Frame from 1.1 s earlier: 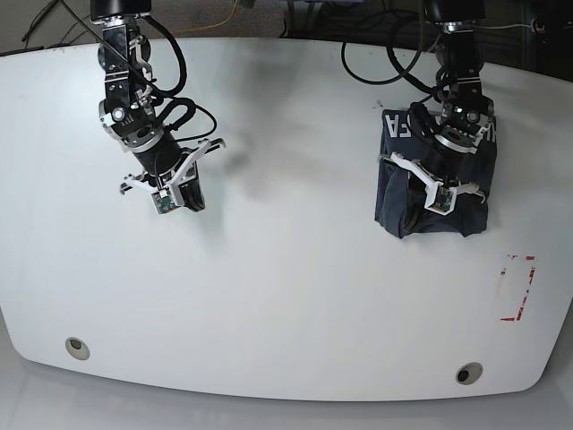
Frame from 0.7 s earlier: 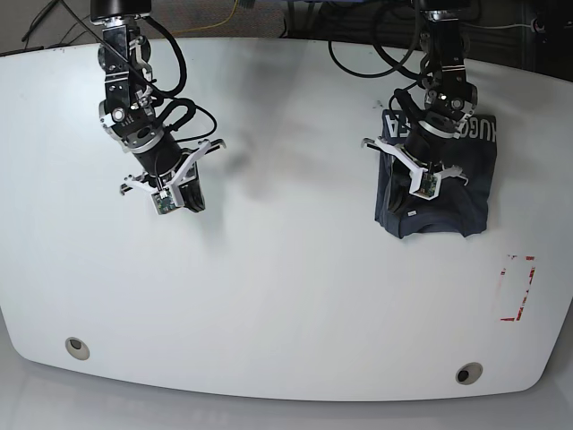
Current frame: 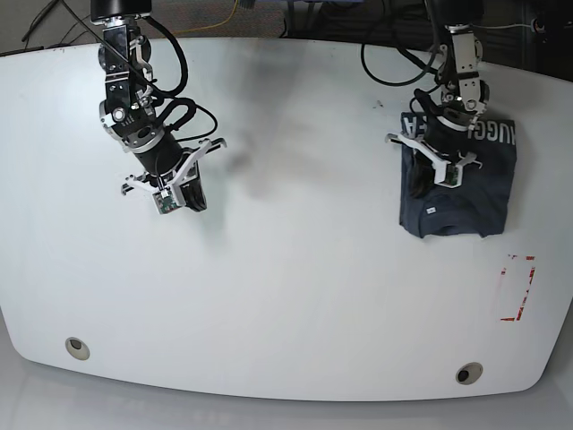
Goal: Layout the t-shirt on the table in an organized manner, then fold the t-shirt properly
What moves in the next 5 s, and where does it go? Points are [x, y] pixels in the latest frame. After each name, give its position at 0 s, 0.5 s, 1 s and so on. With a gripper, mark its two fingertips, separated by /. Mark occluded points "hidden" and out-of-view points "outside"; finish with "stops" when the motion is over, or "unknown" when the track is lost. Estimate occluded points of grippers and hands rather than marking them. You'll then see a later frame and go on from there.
folded navy t-shirt: [457, 176] [488, 169] [518, 162] [530, 159] [530, 159] [530, 159] [534, 160] [543, 163] [554, 166] stops
robot's left gripper: [418, 195]/[418, 195] [472, 190]/[471, 190] [501, 189]/[501, 189] [477, 210]/[477, 210] [447, 206]/[447, 206] [480, 173]/[480, 173] [476, 157]/[476, 157] [510, 152]/[510, 152] [533, 150]/[532, 150] [516, 166]/[515, 166] [461, 206]/[461, 206]
robot's right gripper: [201, 210]/[200, 211] [202, 206]/[200, 207] [214, 203]/[212, 204] [213, 204]/[211, 204] [216, 204]/[214, 205] [218, 204]/[216, 205] [218, 204]/[216, 205] [218, 202]/[216, 202] [218, 199]/[216, 200] [218, 205]/[216, 206] [189, 217]/[187, 218]

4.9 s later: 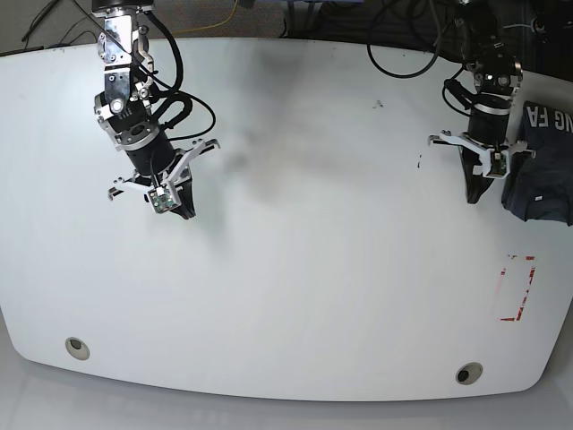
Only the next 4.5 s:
robot's left gripper: [471, 202]/[471, 202] [437, 206]/[437, 206] [427, 148]/[426, 148] [431, 84]/[431, 84] [431, 36]/[431, 36] outside outside outside [388, 4]/[388, 3] [385, 18]/[384, 18]
robot's right gripper: [191, 218]/[189, 219] [157, 196]/[155, 197] [150, 138]/[148, 138] [161, 67]/[159, 68] [169, 10]/[167, 10] outside outside outside outside [223, 4]/[222, 4]

